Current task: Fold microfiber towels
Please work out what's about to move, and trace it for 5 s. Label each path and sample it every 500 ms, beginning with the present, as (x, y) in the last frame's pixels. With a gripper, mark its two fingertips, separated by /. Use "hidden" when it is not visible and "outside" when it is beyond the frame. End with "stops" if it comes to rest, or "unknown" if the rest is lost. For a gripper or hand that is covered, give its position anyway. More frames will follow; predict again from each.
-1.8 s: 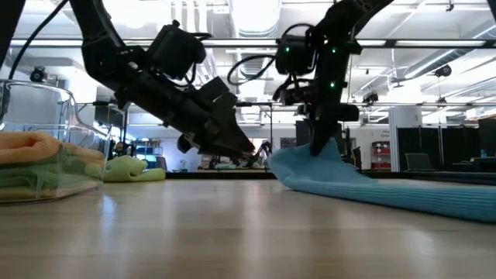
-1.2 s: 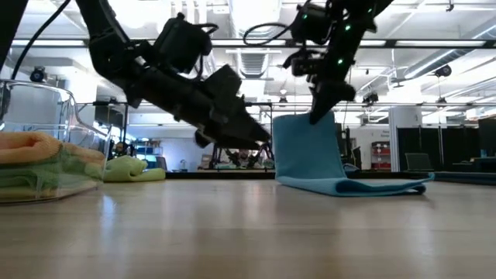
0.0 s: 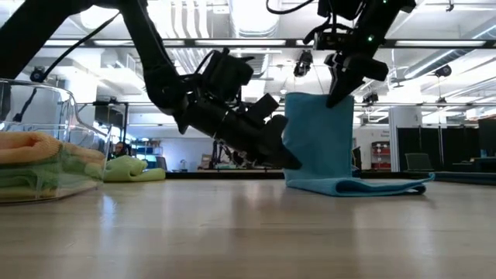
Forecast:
blue microfiber towel: (329, 152) (334, 150) (339, 148) (333, 145) (327, 138) (328, 145) (330, 156) (330, 162) (329, 163) (329, 167) (329, 171)
robot's left gripper: (300, 166)/(301, 166) (289, 178)/(289, 178) (292, 170)/(292, 170) (299, 168)/(299, 168) (293, 158)/(293, 158) (297, 161)/(297, 161) (281, 151)/(281, 151) (282, 142)/(282, 142) (281, 143)/(281, 143) (282, 145)/(282, 145) (292, 142)/(292, 142)
robot's right gripper: (328, 106)/(328, 106) (328, 90)/(328, 90) (353, 104)/(353, 104) (345, 108)/(345, 108) (332, 84)/(332, 84) (332, 87)/(332, 87) (338, 121)/(338, 121) (344, 158)/(344, 157) (329, 130)/(329, 130) (345, 171)/(345, 170) (354, 149)/(345, 146)

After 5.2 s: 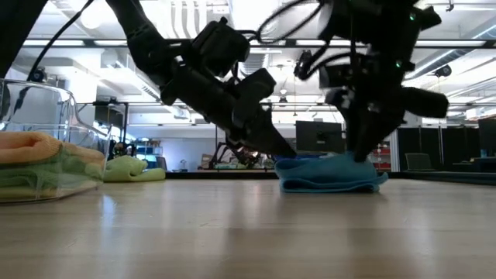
blue microfiber towel: (330, 174) (329, 171) (332, 173) (334, 176) (336, 179) (337, 181) (337, 181) (337, 181) (339, 182) (343, 184) (350, 188)
robot's left gripper: (294, 153)/(294, 153) (295, 155)/(295, 155) (297, 151)/(297, 151) (299, 160)/(299, 160) (298, 186)/(298, 186) (296, 187)/(296, 187) (296, 187)/(296, 187) (296, 188)/(296, 188) (296, 187)/(296, 187) (295, 193)/(295, 193) (293, 126)/(294, 126)
robot's right gripper: (357, 160)/(349, 157) (353, 164)/(352, 163) (358, 165)/(358, 165) (370, 176)/(360, 170) (339, 150)/(334, 146) (387, 179)/(380, 178) (307, 152)/(306, 151) (289, 175)/(289, 175) (321, 149)/(321, 149) (343, 168)/(343, 168) (359, 157)/(359, 157)

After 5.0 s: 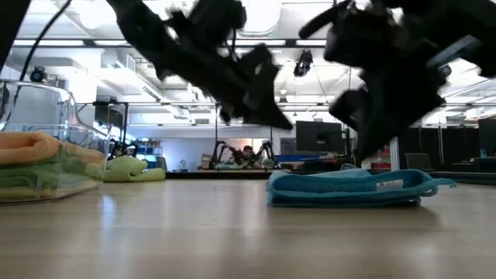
blue microfiber towel: (350, 188) (357, 189) (351, 190) (279, 181) (161, 146) (43, 112) (30, 80) (36, 106) (39, 120) (42, 127) (43, 129)
robot's left gripper: (293, 126)/(294, 126) (307, 181)/(314, 179) (300, 195)/(305, 194) (256, 144)/(256, 144) (41, 69)/(41, 69) outside (11, 36)/(11, 36) (39, 92)/(39, 92) (39, 128)/(39, 128) (59, 108)/(59, 114) (105, 109)/(112, 109)
robot's right gripper: (359, 157)/(359, 157) (422, 203)/(422, 203) (378, 71)/(378, 71) (367, 55)/(367, 55) (359, 60)/(359, 60) (351, 47)/(351, 47) (360, 60)/(360, 60) (368, 56)/(368, 56) (369, 55)/(369, 55) (369, 55)/(369, 55) (364, 79)/(364, 79)

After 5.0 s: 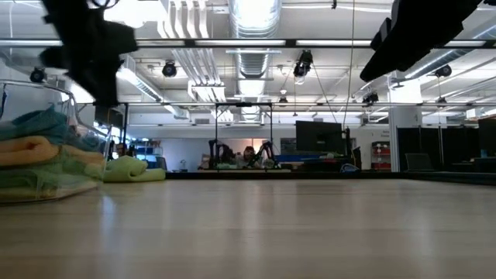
light green microfiber towel: (129, 170) (129, 170) (135, 171) (233, 166) (273, 174) (277, 177) (277, 177) (277, 177) (280, 164) (332, 126) (392, 126)
robot's left gripper: (105, 109)/(112, 109) (132, 131)/(138, 133) (138, 164)/(151, 166) (227, 159)/(228, 159) (249, 127)/(250, 124) (247, 126)/(258, 116) (242, 134)/(252, 126) (239, 137)/(247, 132) (237, 133)/(246, 132) (250, 104)/(260, 102) (255, 93)/(267, 90)
robot's right gripper: (364, 79)/(364, 79) (346, 66)/(346, 66) (365, 78)/(365, 78) (386, 101)/(386, 101) (365, 107)/(365, 111) (352, 118)/(365, 127) (334, 169)/(349, 174) (325, 179)/(337, 183) (304, 120)/(304, 120) (326, 1)/(326, 1) (355, 6)/(355, 6)

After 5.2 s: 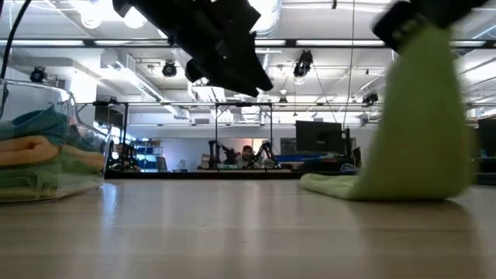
blue microfiber towel: (43, 129) (43, 129) (35, 123) (31, 122) (37, 129) (37, 129) (39, 129) (39, 129) (60, 130) (71, 133) (71, 133)
light green microfiber towel: (415, 138) (415, 191) stops
clear plastic bin with folded towels: (45, 146) (45, 146) (42, 139) (40, 138) (42, 145) (42, 146) (43, 146) (43, 146) (66, 147) (76, 147) (76, 147)
robot's left gripper: (257, 95)/(269, 91) (310, 121)/(323, 114) (374, 146)/(392, 142) (368, 157)/(384, 155) (354, 113)/(369, 106) (294, 111)/(307, 110) (141, 89)/(146, 88) (75, 130)/(90, 133) (134, 150)/(147, 151) (141, 118)/(151, 119) (268, 95)/(280, 86)
robot's right gripper: (430, 25)/(430, 25) outside outside outside outside outside outside outside outside outside outside

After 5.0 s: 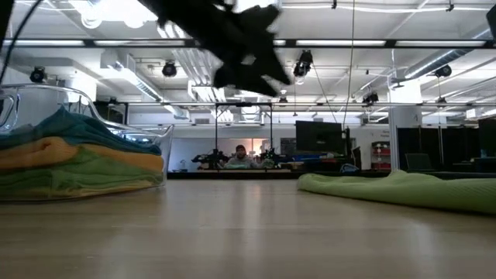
light green microfiber towel: (415, 191) (415, 191) (413, 191) (411, 191) (390, 192) (364, 195) stops
robot's left gripper: (268, 95)/(280, 86) (361, 154)/(377, 150) (356, 184)/(368, 183) (368, 183)/(369, 183) (330, 123)/(330, 123) (262, 172)/(259, 171) (275, 172)/(284, 166) (263, 181)/(277, 171) (265, 189)/(284, 172) (269, 192)/(289, 176) (290, 154)/(290, 154)

